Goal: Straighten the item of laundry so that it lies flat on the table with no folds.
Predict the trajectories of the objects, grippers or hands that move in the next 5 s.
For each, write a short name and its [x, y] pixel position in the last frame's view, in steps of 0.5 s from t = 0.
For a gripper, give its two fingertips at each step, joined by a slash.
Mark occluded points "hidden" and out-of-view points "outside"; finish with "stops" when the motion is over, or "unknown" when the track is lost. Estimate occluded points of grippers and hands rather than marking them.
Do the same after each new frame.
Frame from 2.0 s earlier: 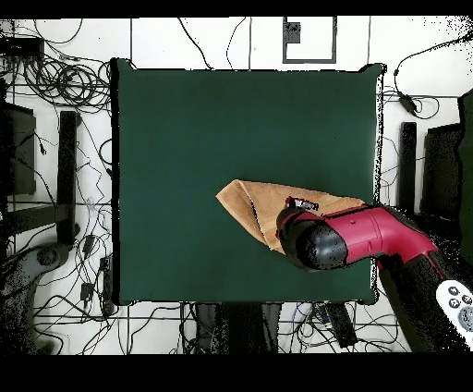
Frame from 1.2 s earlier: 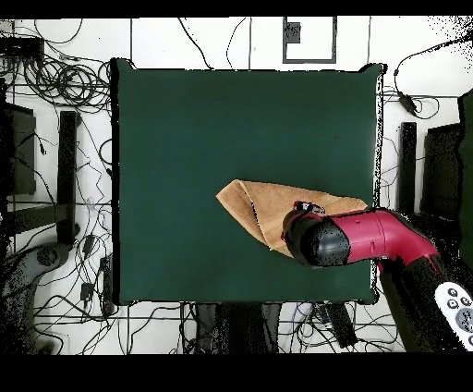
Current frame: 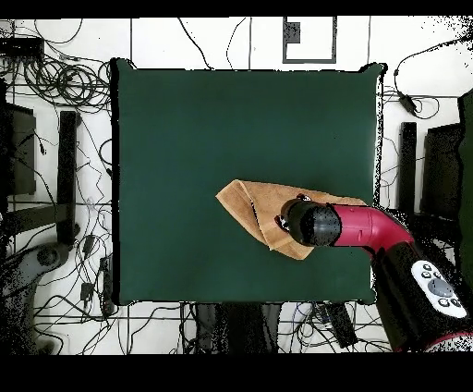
gripper: [284, 213]/[294, 204] [295, 210]/[307, 203] [286, 202]/[300, 197] [272, 207]/[285, 202] [276, 218]/[290, 215] [268, 231]/[282, 228] [268, 236]/[281, 232] [267, 237]/[280, 234] [272, 236]/[276, 235] stops

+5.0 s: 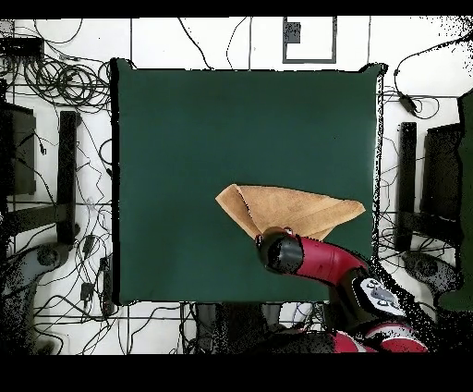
tan towel: [285, 218] [290, 214] [293, 210] [297, 206] [298, 204] [296, 206] [292, 212] stops
gripper: [274, 235]/[274, 235] [280, 231]/[280, 231] [287, 225]/[287, 225] [292, 220]/[292, 220] [296, 214]/[296, 214] [288, 214]/[299, 212] [285, 215]/[299, 212] [284, 216]/[298, 213] [281, 211]/[294, 209] [278, 211]/[291, 209] [283, 210]/[283, 210]

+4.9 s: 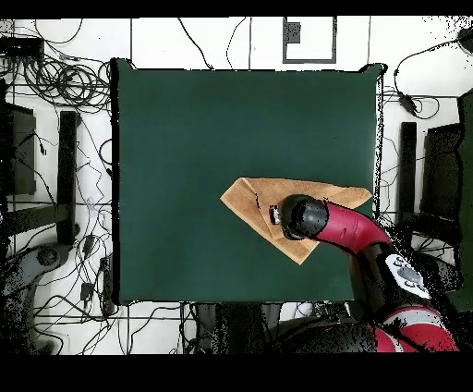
gripper: [282, 210]/[286, 210] [281, 210]/[281, 210] [282, 211]/[282, 211] [280, 210]/[280, 210] [271, 210]/[282, 207] [270, 212]/[283, 210] [269, 228]/[283, 228] [272, 236]/[286, 236] stops

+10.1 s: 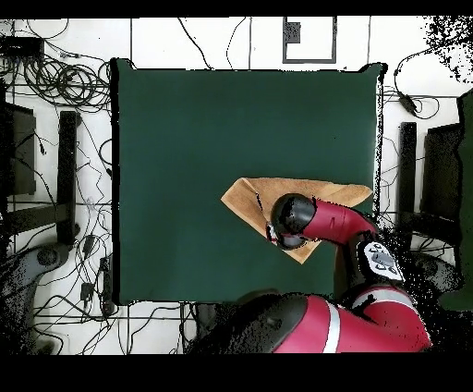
tan towel: [293, 211] [293, 209] [294, 208] [300, 199] [313, 172] [319, 153] stops
gripper: [276, 236]/[290, 235] [277, 235]/[290, 235] [278, 234]/[291, 233] [283, 227]/[296, 226] [296, 203]/[309, 202] [307, 177]/[321, 176] [308, 172]/[322, 171] [308, 172]/[322, 171] [308, 171]/[322, 171] [308, 171]/[322, 170] [312, 170]/[314, 170]

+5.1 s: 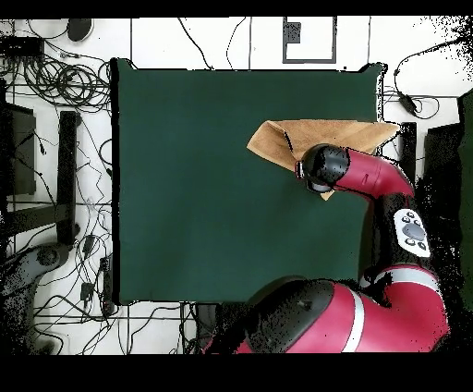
tan towel: [319, 150] [319, 150] [317, 152] [306, 158] [283, 175] [261, 199] [245, 218] [241, 223] stops
gripper: [313, 170]/[314, 170] [313, 170]/[314, 170] [311, 173]/[311, 173] [299, 178]/[300, 178] [273, 194]/[273, 194] [250, 217]/[251, 217] [234, 237]/[234, 237] [224, 245]/[236, 246] [224, 247]/[238, 248] [239, 238]/[253, 239] [258, 209]/[272, 210]

